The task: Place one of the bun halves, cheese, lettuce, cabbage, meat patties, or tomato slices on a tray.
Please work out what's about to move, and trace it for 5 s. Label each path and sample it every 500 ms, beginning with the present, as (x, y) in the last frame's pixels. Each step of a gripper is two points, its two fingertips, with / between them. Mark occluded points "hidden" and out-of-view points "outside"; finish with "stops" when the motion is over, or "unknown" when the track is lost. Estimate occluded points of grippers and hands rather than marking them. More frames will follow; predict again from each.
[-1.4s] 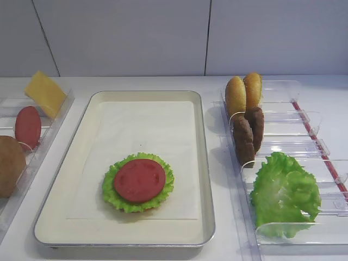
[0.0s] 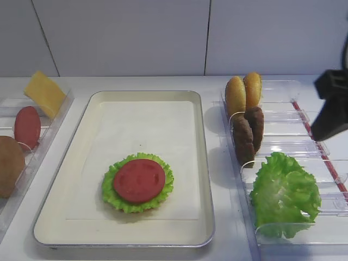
brown meat patty: (244, 141) (244, 141) (244, 141) (244, 141) (244, 141) (240, 119) (190, 109) (152, 127) (125, 149) (128, 163) (132, 167)
robot's right gripper: (322, 138)/outside (246, 128)/(274, 126) (232, 133)/(259, 132) (232, 141)/(253, 140) (235, 142)/(246, 142) (237, 125)/(246, 124) (189, 100)/(198, 101) (150, 124)/(158, 128) (126, 145)/(133, 149) (132, 157)/(139, 159) (145, 167)/(152, 169)

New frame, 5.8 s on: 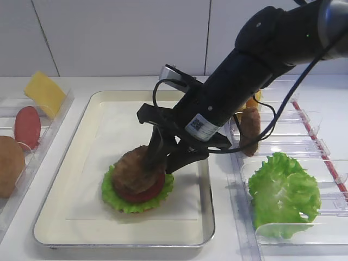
robot's right gripper: (146, 166)/(162, 170) (144, 167)/(166, 173) (149, 167)/(171, 172) (172, 141)/(196, 142) (195, 92)/(219, 88) (288, 44)/(315, 42) outside outside outside outside outside

